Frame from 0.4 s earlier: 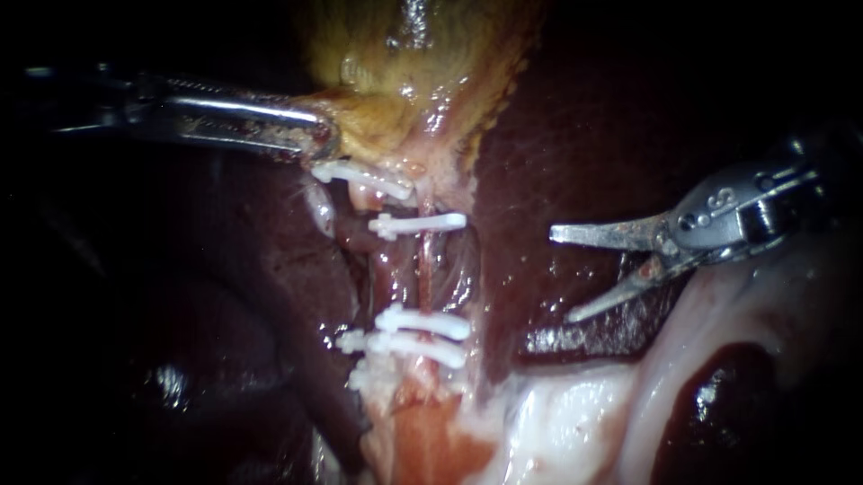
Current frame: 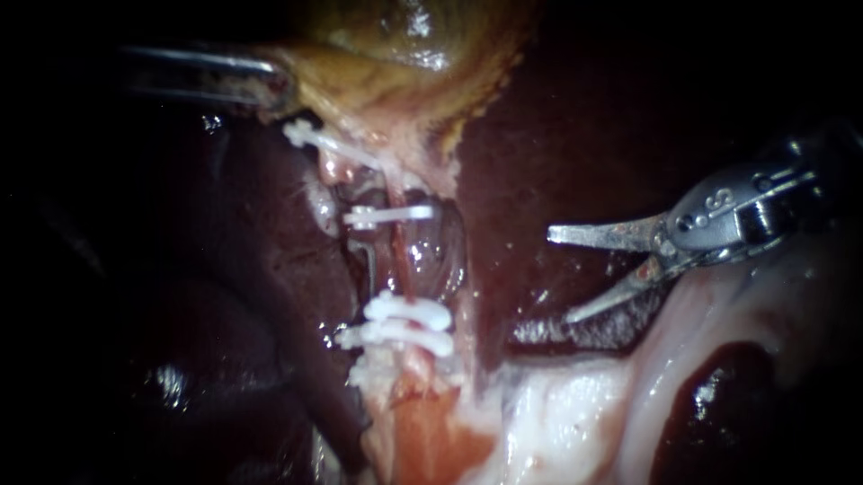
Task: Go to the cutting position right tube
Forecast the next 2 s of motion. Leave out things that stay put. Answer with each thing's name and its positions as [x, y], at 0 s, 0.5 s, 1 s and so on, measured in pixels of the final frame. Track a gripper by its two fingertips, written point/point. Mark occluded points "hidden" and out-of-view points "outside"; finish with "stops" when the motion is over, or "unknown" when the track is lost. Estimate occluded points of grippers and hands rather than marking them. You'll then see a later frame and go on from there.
yellow-green gallbladder: [405, 62] [383, 51] stops
left gripper: [293, 71]/[290, 106] [258, 58]/[252, 94] stops
right gripper: [549, 234]/[566, 319] [507, 194]/[499, 276] [429, 209]/[423, 284] [351, 224]/[346, 292] [305, 233]/[301, 296]

